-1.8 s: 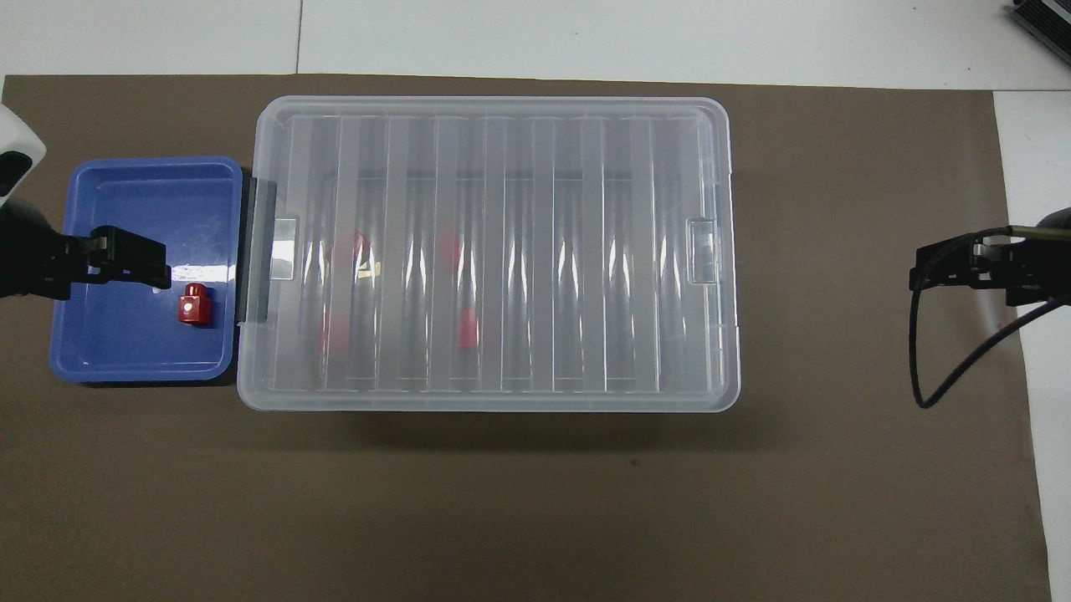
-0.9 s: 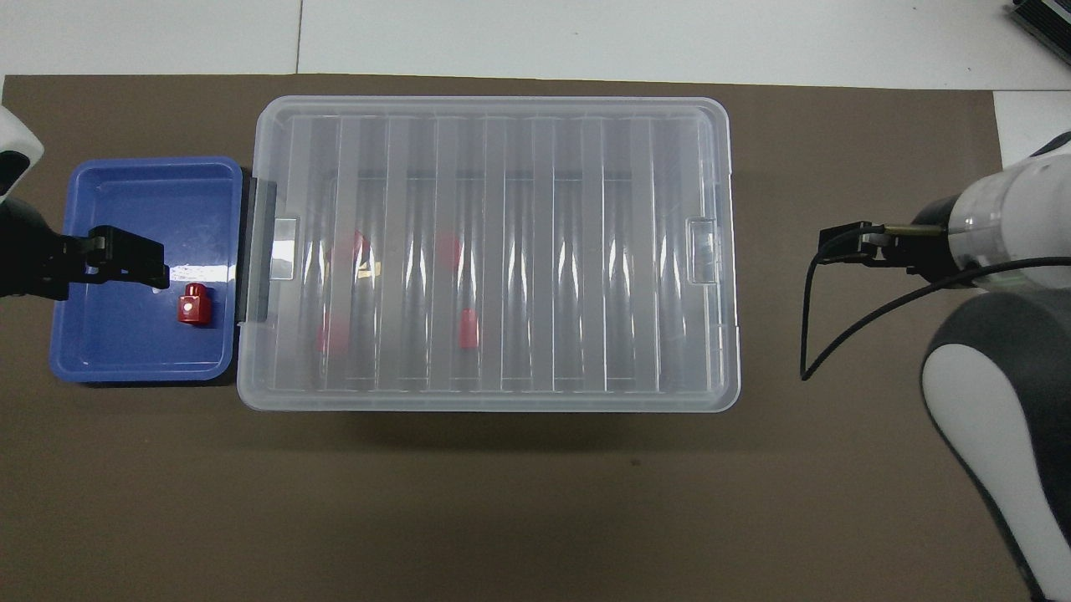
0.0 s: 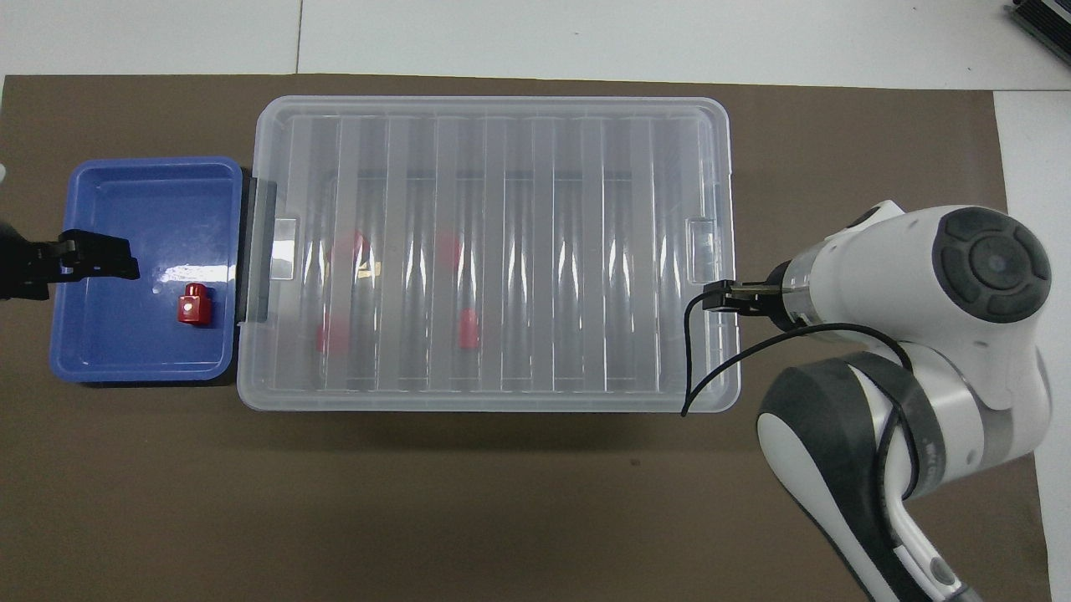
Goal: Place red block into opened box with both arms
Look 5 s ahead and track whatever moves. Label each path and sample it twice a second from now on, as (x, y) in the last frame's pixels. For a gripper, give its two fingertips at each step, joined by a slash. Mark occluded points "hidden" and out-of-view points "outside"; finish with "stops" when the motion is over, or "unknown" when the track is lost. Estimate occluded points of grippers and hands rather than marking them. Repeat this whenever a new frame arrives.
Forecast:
red block: (194, 304) (194, 304) (194, 304) (194, 304) (194, 304) (192, 307) (140, 283) (260, 252) (370, 264) (387, 292) (384, 300)
clear ribbed plastic lid: (490, 252) (490, 252) (505, 252) (547, 254) (609, 254) (650, 256) (670, 256) (679, 256) stops
robot's left gripper: (126, 266)/(40, 287) (162, 247)/(93, 263) (192, 272)/(130, 284) (200, 279)/(139, 290) (212, 287)/(153, 297) (207, 299)/(180, 304) (144, 278)/(118, 284) (271, 223)/(248, 240) (390, 252)/(370, 265) (393, 283)/(374, 292) (394, 288)/(374, 298)
robot's right gripper: (783, 308)/(717, 303) (785, 319)/(721, 313) (792, 322)/(729, 319) (838, 315)/(776, 316) (901, 313)/(840, 320) (940, 311)/(880, 323) (962, 313)/(901, 326) (988, 302)/(919, 313) (972, 286)/(891, 286) (979, 279)/(889, 271) (993, 277)/(902, 267)

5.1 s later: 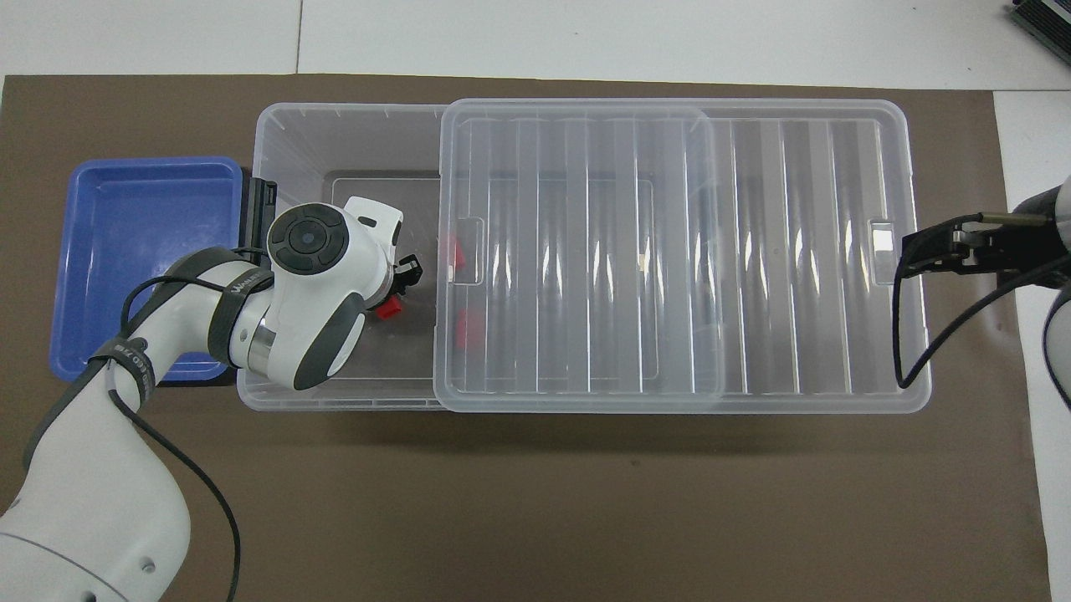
clear ribbed plastic lid: (679, 256) (678, 256) (674, 256) (674, 256) (674, 256) (674, 256) (671, 256) (616, 254) (548, 254) (506, 253) (488, 252)
robot's left gripper: (396, 285)/(369, 299) (356, 244)/(297, 276) (211, 245)/(122, 272) (65, 317)/outside (79, 316)/outside (86, 314)/outside (97, 298)/outside (131, 294)/(34, 281) (148, 293)/(51, 283) (147, 293)/(50, 283) (133, 292)/(35, 285)
robot's right gripper: (999, 279)/(907, 268) (1020, 281)/(934, 267) (983, 260)/(969, 257) (963, 268)/(963, 268) (951, 268)/(951, 267) (943, 269)/(942, 269) (910, 268)/(909, 268) (857, 268)/(857, 268) (793, 276)/(793, 276) (747, 273)/(746, 273) (731, 273)/(730, 273)

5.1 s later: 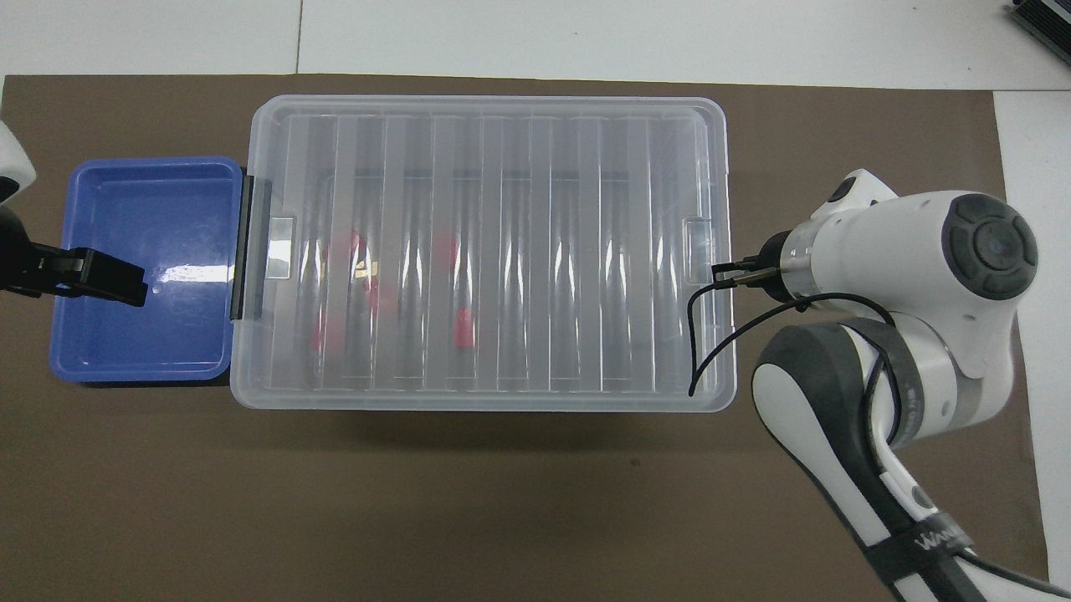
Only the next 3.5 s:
robot's right gripper: (731, 273)/(730, 273) (796, 278)/(788, 278) (909, 282)/(847, 271) (988, 260)/(903, 246) (1006, 278)/(917, 263) (1006, 289)/(917, 274) (1000, 292)/(910, 278) (994, 293)/(904, 280)

